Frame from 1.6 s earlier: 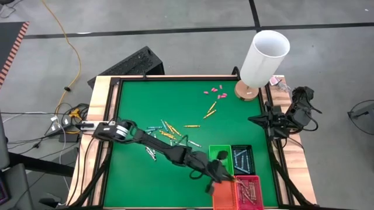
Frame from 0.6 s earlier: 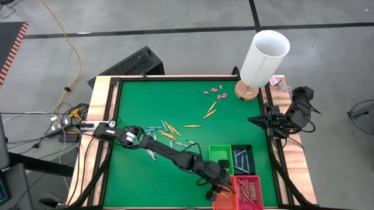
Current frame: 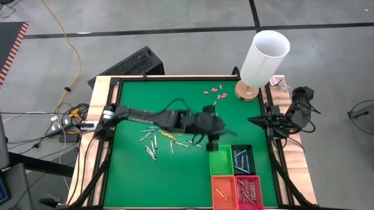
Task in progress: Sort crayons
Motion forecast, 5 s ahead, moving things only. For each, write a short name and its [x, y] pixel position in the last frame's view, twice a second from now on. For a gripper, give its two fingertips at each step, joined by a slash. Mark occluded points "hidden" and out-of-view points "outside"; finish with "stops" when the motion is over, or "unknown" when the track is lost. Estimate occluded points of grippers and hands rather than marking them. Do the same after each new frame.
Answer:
yellow crayon: hidden hidden hidden [210, 114] [210, 114] [210, 114] [210, 115] [212, 118] [214, 120] stops
robot's left gripper: [225, 124]/[226, 131] [206, 97]/[208, 101] [207, 99]/[209, 103] [210, 99]/[213, 103] [209, 102]/[212, 105] [211, 102]/[214, 106] [211, 105]/[213, 109] [218, 104]/[220, 108] [215, 105]/[217, 108] [214, 108]/[214, 109] [215, 111]/[215, 111]

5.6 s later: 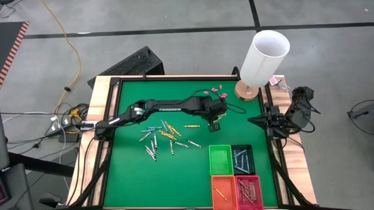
yellow crayon: [220, 117] hidden [219, 188] stops
yellow crayon: [214, 121] [214, 121] [214, 121] [214, 121] [214, 121] [214, 121] [214, 121] hidden hidden [226, 156] [226, 165]
robot's left gripper: [216, 116]/[216, 116] [224, 151]/[224, 151] [230, 187]/[230, 187] [225, 150]/[225, 151] [217, 114]/[218, 121] [215, 112]/[217, 119] [215, 115]/[217, 121] [212, 119]/[213, 123] [213, 121]/[213, 121] [220, 139]/[220, 139] [231, 185]/[231, 186]

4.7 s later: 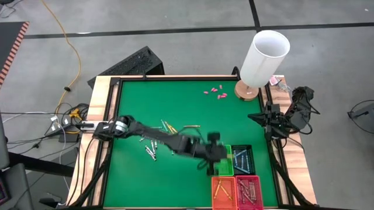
yellow crayon: [226, 156] [226, 170] [225, 184] [224, 192] stops
robot's left gripper: [227, 159]/[227, 159] [233, 193]/[233, 193] [230, 190]/[229, 192] [229, 177]/[228, 184] [210, 132]/[210, 139] [191, 116]/[193, 121] [195, 118]/[197, 123] [192, 122]/[193, 127] [191, 123]/[191, 128] [190, 126]/[190, 129] [192, 123]/[192, 124]

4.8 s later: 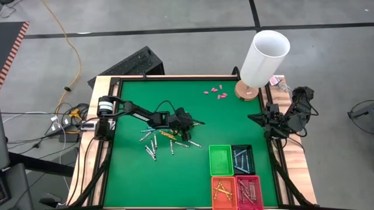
yellow crayon: [193, 124] [201, 136] [210, 154] [220, 177] [225, 190] [223, 187] stops
robot's left gripper: [190, 126]/[190, 126] [200, 128]/[200, 128] [211, 155]/[211, 155] [226, 181]/[226, 181] [226, 192]/[226, 193] [228, 183]/[225, 190] [204, 149]/[202, 155] [194, 138]/[194, 143] [196, 140]/[195, 145] [194, 139]/[193, 143] [192, 143]/[192, 144]

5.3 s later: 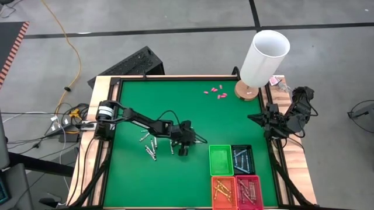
silver crayon: [196, 141] [205, 138] [220, 155] stops
robot's left gripper: [192, 141]/[192, 142] [203, 135]/[203, 136] [221, 155]/[221, 155] [222, 162]/[222, 162] [226, 156]/[223, 160] [214, 142]/[212, 147] [191, 140]/[191, 143] [187, 143]/[186, 147] [184, 141]/[183, 148] [181, 142]/[181, 143] [190, 137]/[190, 137]

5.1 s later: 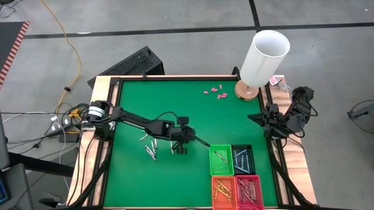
silver crayon: hidden [204, 141] [210, 146] [215, 153] [219, 157] [223, 163] stops
robot's left gripper: [192, 136]/[192, 136] [204, 135]/[204, 135] [212, 144]/[212, 144] [222, 158]/[222, 158] [224, 160]/[224, 160] [225, 157]/[223, 161] [220, 136]/[220, 141] [165, 122]/[167, 124] [171, 134]/[173, 138] [175, 142]/[179, 146] [169, 143]/[174, 145]

